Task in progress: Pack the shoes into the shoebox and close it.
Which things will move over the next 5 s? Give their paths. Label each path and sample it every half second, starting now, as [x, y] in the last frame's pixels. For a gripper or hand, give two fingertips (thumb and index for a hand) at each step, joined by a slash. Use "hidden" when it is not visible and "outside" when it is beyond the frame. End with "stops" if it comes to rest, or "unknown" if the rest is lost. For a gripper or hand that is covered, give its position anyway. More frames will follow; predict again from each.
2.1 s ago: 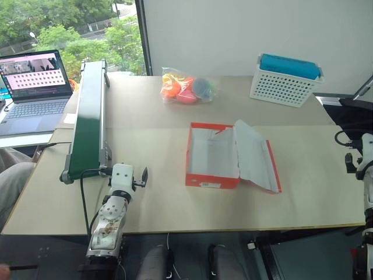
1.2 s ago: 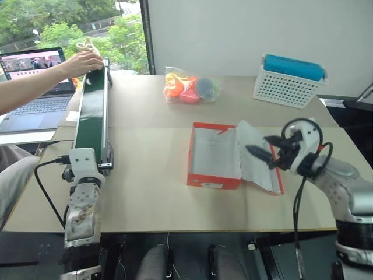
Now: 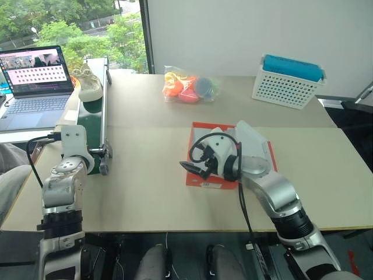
cream clog shoe: [89, 85] [88, 101] [86, 117] [83, 132] [80, 143] [82, 143] [111, 133] [146, 122] [182, 111] [194, 115] [209, 119]
left gripper: [73, 136]/[103, 138] [75, 131]/[104, 132] [73, 125]/[102, 127] [72, 122]/[100, 124] [79, 132]/[96, 132] [82, 135]/[98, 136] [112, 128]/[127, 130] [149, 121]/[162, 124] [186, 114]/[197, 118] [185, 123]/[195, 129] [182, 135]/[191, 142]
right gripper: [180, 162]/[195, 145] [179, 168]/[194, 150] [179, 167]/[194, 150] [179, 166]/[194, 150] [180, 165]/[196, 150] [181, 165]/[196, 149] [181, 146]/[193, 137] [182, 123]/[190, 121] [182, 99]/[186, 106] [197, 104]/[200, 106] [214, 102]/[217, 102]

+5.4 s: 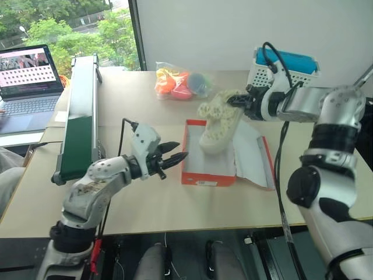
cream clog shoe: [221, 123] [224, 151] [224, 162] stops
cream clog shoe: hidden hidden hidden hidden hidden [71, 59] [93, 65] [91, 78] [90, 90] [88, 105] [87, 122]
red shoebox with hinged lid: [221, 156] [225, 161] stops
left gripper: [180, 143]/[188, 153] [178, 154]/[185, 165] [178, 158]/[185, 170] [152, 147]/[164, 155] [82, 124]/[108, 125] [74, 130]/[102, 131] [74, 132]/[102, 133] stops
right gripper: [227, 101]/[230, 99] [224, 134]/[229, 124] [221, 137]/[229, 126] [212, 140]/[221, 127] [195, 187]/[204, 161] [188, 192]/[199, 169] [188, 190]/[200, 168] [187, 189]/[199, 169] [187, 189]/[199, 169] [186, 187]/[200, 168] [186, 185]/[200, 167]
human hand: [1, 119]/[5, 111] [8, 115]/[5, 108] [10, 118]/[6, 109] [7, 127]/[6, 118] [5, 146]/[6, 137] [73, 72]/[79, 60] [81, 82]/[86, 71] [57, 117]/[62, 112] [34, 151]/[38, 154] [29, 158]/[32, 162] [28, 159]/[32, 163]

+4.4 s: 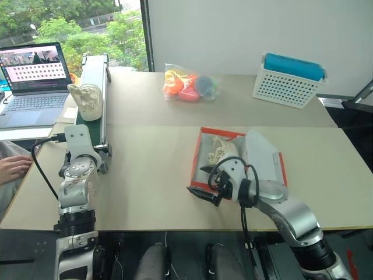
cream clog shoe: [225, 162] [225, 162] [225, 162] [225, 162] [225, 162] [225, 162] [225, 162] [226, 162] [231, 164] [237, 165] [231, 165]
cream clog shoe: [89, 102] [87, 119] [86, 134] [130, 126] [174, 119] [192, 115] [204, 112] [218, 116] [224, 135] [230, 155] [218, 164]
red shoebox with hinged lid: [227, 163] [227, 163] [227, 163] [227, 163] [227, 163] [227, 163] [227, 163] [228, 163] [232, 164] stops
left gripper: [76, 134]/[104, 134] [75, 134]/[103, 135] [76, 136]/[94, 135] [123, 132]/[139, 134] [170, 128]/[184, 133] [176, 133]/[191, 139] [169, 142]/[186, 149] [166, 148]/[185, 157] [166, 148]/[186, 158] stops
right gripper: [186, 187]/[200, 168] [186, 186]/[200, 167] [186, 183]/[199, 164] [188, 153]/[197, 146] [190, 124]/[194, 127] [197, 118]/[201, 122] [211, 113]/[214, 117] [226, 114]/[229, 116] [230, 133]/[233, 128] [234, 152]/[238, 141] [221, 162]/[224, 150]
human hand: [29, 157]/[33, 162] [27, 159]/[31, 163] [29, 160]/[32, 164] [26, 162]/[30, 166] [24, 164]/[28, 168] [23, 164]/[26, 168] [23, 164]/[27, 168] [24, 164]/[27, 167] [26, 163]/[29, 166] [28, 161]/[31, 165] [25, 164]/[29, 168]

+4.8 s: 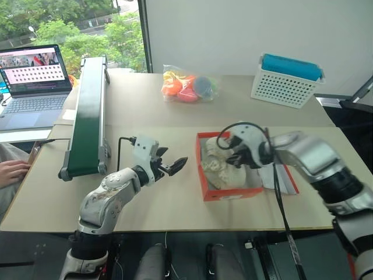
cream clog shoe: [233, 165] [227, 166] [221, 166] [223, 165] [223, 165] [222, 165] [223, 166] [226, 165] stops
cream clog shoe: [221, 163] [214, 165] [206, 167] [208, 166] [207, 165] [206, 166] [207, 166] [210, 166] stops
red shoebox with hinged lid: [236, 165] [231, 165] [226, 166] [227, 165] [227, 165] [226, 165] [227, 166] [230, 166] stops
left gripper: [168, 148]/[188, 157] [170, 148]/[189, 159] [172, 149]/[191, 161] [173, 149]/[192, 161] [174, 149]/[192, 161] [173, 150]/[192, 162] [173, 151]/[191, 163] [176, 152]/[193, 166] [181, 155]/[196, 172] [183, 158]/[196, 176] [185, 158]/[198, 177]
right gripper: [226, 162]/[230, 147] [213, 162]/[217, 153] [200, 163]/[204, 160] [201, 159]/[205, 156] [202, 154]/[205, 151] [198, 156]/[202, 153] [193, 162]/[197, 158] [206, 152]/[209, 149] [240, 174]/[243, 170] [269, 209]/[273, 206] [273, 188]/[277, 185]
human hand: [27, 162]/[30, 166] [22, 168]/[26, 172] [17, 173]/[22, 177] [19, 171]/[24, 175] [19, 170]/[23, 175] [17, 175]/[21, 179] [11, 181]/[17, 187] [9, 178]/[17, 188] [11, 178]/[17, 190] [11, 182]/[14, 194] [13, 185]/[13, 197]

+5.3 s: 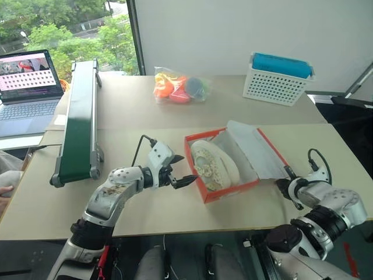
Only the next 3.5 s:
red shoebox with hinged lid: [228, 162] [226, 152] [214, 159] [217, 160] [213, 159] [221, 158] [221, 157] [217, 157]
left gripper: [185, 157]/[198, 176] [184, 155]/[198, 173] [181, 153]/[196, 171] [170, 160]/[187, 177] [166, 159]/[184, 176] [158, 154]/[177, 169] [140, 142]/[162, 149] [132, 141]/[156, 145]
right gripper: [274, 183]/[279, 179] [293, 134]/[307, 127] [214, 153]/[219, 150] [196, 148]/[200, 145] [189, 158]/[192, 155] [210, 141]/[213, 138] [260, 125]/[266, 122] [289, 151]/[297, 146]
human hand: [13, 187]/[10, 199] outside outside [24, 170]/[27, 167] [26, 165]/[29, 162] outside outside outside

